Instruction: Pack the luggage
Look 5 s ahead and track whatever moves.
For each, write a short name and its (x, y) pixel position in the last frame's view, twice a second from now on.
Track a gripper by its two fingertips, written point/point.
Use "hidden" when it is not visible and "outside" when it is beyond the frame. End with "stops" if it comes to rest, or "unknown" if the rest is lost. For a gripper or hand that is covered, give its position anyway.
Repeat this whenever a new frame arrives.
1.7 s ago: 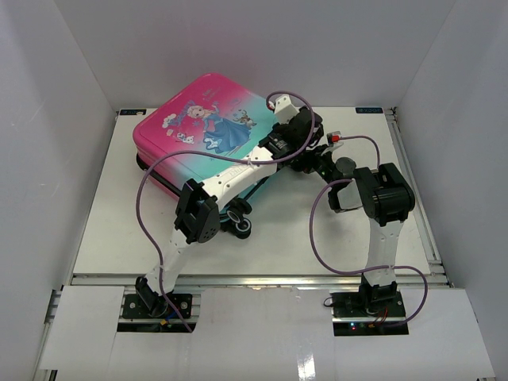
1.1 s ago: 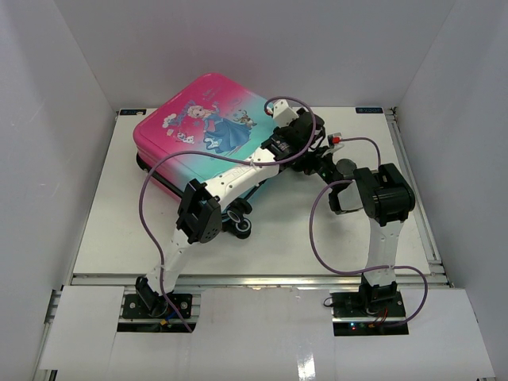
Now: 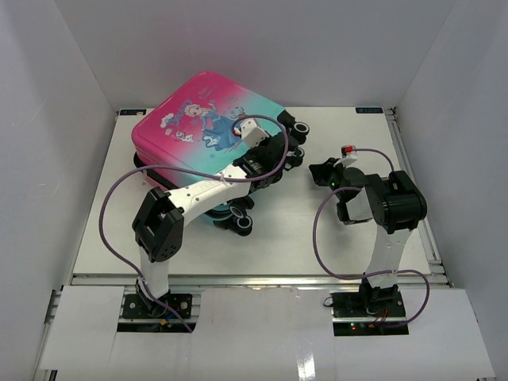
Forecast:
pink and teal suitcase: (214, 148) (214, 148) (213, 148) (211, 146) (209, 144) (206, 144) (206, 144) (206, 144) (199, 146) (190, 148) (186, 149)
robot's left gripper: (275, 147)/(275, 147) (225, 120)/(225, 120) (155, 169)/(155, 169) (142, 174)/(142, 174) (128, 117)/(129, 115) (222, 134)/(230, 134) (233, 146)/(248, 147) (224, 141)/(237, 141) (224, 153)/(236, 152) (245, 164)/(260, 166) (258, 172)/(275, 175)
robot's right gripper: (310, 165)/(311, 165) (309, 123)/(309, 123) (291, 137)/(291, 137) (295, 146)/(295, 146) (276, 157)/(276, 157) (256, 200)/(256, 200) (276, 193)/(276, 193) (289, 162)/(289, 162) (271, 163)/(271, 163) (262, 184)/(262, 184) (251, 199)/(251, 199)

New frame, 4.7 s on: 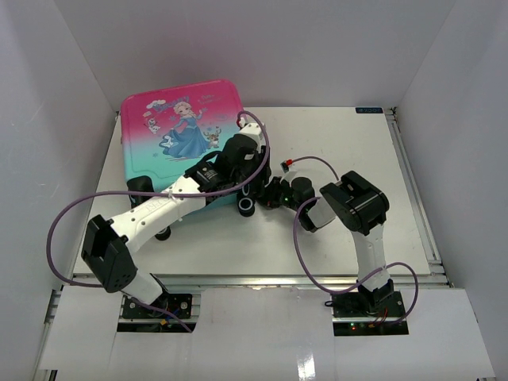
robot's left gripper: (255, 169)/(270, 172) (253, 172)/(272, 175) (233, 177)/(253, 179) (238, 182)/(258, 183) (248, 179)/(254, 179) (245, 175)/(252, 175) (244, 174)/(251, 174) (243, 173)/(251, 173) (240, 173)/(247, 173) stops
robot's right gripper: (253, 195)/(253, 195) (248, 204)/(248, 204) (248, 205)/(248, 205) (249, 210)/(249, 210) (253, 213)/(253, 213) (259, 202)/(267, 198) (251, 198)/(258, 190) (244, 197)/(251, 188) (242, 192)/(245, 189) (243, 202)/(248, 197) (241, 202)/(248, 195)

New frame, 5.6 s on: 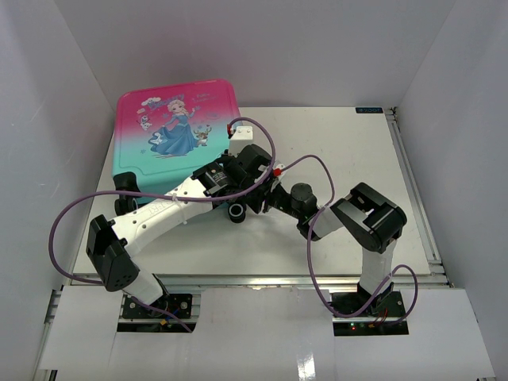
robot's left gripper: (238, 173)/(246, 173) (238, 174)/(246, 174) (237, 174)/(245, 174) (234, 173)/(241, 173) (229, 183)/(237, 183) stops
robot's right gripper: (240, 197)/(246, 190) (240, 193)/(244, 189) (242, 194)/(244, 192) (249, 188)/(252, 186) (269, 173)/(269, 173) (250, 208)/(259, 198) (237, 211)/(247, 199) (231, 204)/(241, 193) (232, 201)/(235, 199) (238, 197)/(241, 195) (243, 195)/(245, 194)

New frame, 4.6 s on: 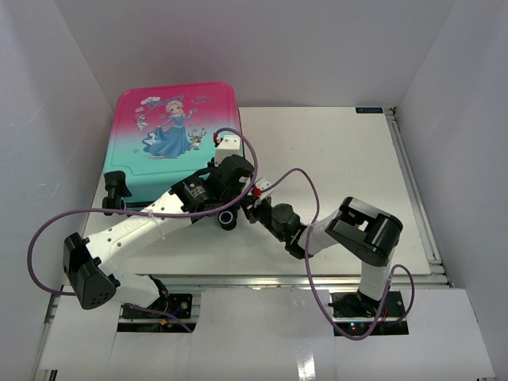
pink and teal suitcase: (175, 152) (175, 150) (175, 149) (177, 151) (179, 154) (179, 155) (176, 160) (175, 160) (187, 158) (220, 154) (217, 160)
robot's left gripper: (228, 180)/(235, 181) (227, 180)/(235, 180) (226, 181)/(234, 181) (227, 183)/(234, 183) (229, 187)/(237, 187) (230, 185)/(237, 185) (220, 197)/(228, 198) (220, 199)/(227, 200) (174, 133)/(188, 130) (125, 124)/(127, 123) (229, 109)/(236, 110)
robot's right gripper: (238, 197)/(241, 195) (243, 195)/(245, 194) (245, 194)/(247, 193) (247, 196)/(249, 195) (253, 199)/(255, 197) (257, 178)/(259, 177) (254, 135)/(255, 134) (251, 121)/(253, 121) (259, 125)/(260, 125) (299, 143)/(300, 143) (307, 169)/(308, 170)

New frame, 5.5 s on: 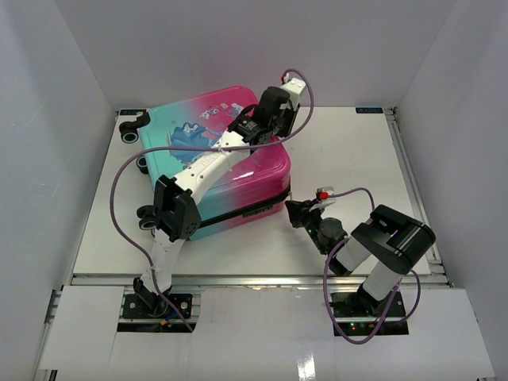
pink and teal suitcase: (213, 161) (213, 161) (205, 158) (203, 158) (205, 157) (209, 155) (212, 152) (213, 150) (210, 149) stops
robot's left gripper: (285, 122)/(291, 125) (285, 139)/(287, 140) (281, 140)/(281, 140) (199, 143)/(208, 143) (99, 155)/(103, 151) (129, 147)/(130, 145) (143, 119)/(148, 114) (84, 120)/(97, 100) (106, 181)/(113, 154) (132, 210)/(133, 183) (149, 202)/(151, 179)
robot's right gripper: (287, 202)/(288, 202) (289, 195)/(291, 195) (288, 174)/(290, 174) (286, 173)/(288, 172) (286, 173)/(287, 173) (289, 179)/(290, 179) (286, 193)/(287, 193) (282, 190)/(283, 189) (279, 186)/(281, 186) stops

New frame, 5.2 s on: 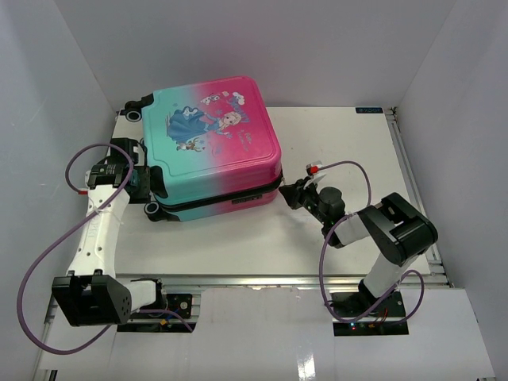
pink and teal suitcase: (209, 148) (210, 149) (213, 150) (214, 148) (213, 152) (212, 156) (198, 165) (198, 165) (198, 165) (196, 165) (191, 164)
robot's left gripper: (149, 195)/(149, 179) (141, 192)/(144, 175) (136, 186)/(145, 169) (139, 183)/(150, 167) (151, 180)/(163, 167) (123, 156)/(129, 151) (159, 108)/(160, 108) (270, 86)/(271, 87) (284, 107)/(288, 110) (287, 132)/(289, 133) (243, 143)/(252, 147)
robot's right gripper: (279, 187)/(280, 187) (283, 197)/(285, 197) (286, 173)/(287, 173) (282, 146)/(283, 146) (285, 137)/(286, 137) (278, 169)/(279, 169) (260, 198)/(261, 198) (260, 199)/(261, 198) (260, 199)/(261, 199) (260, 192)/(261, 192) (260, 188)/(261, 188)

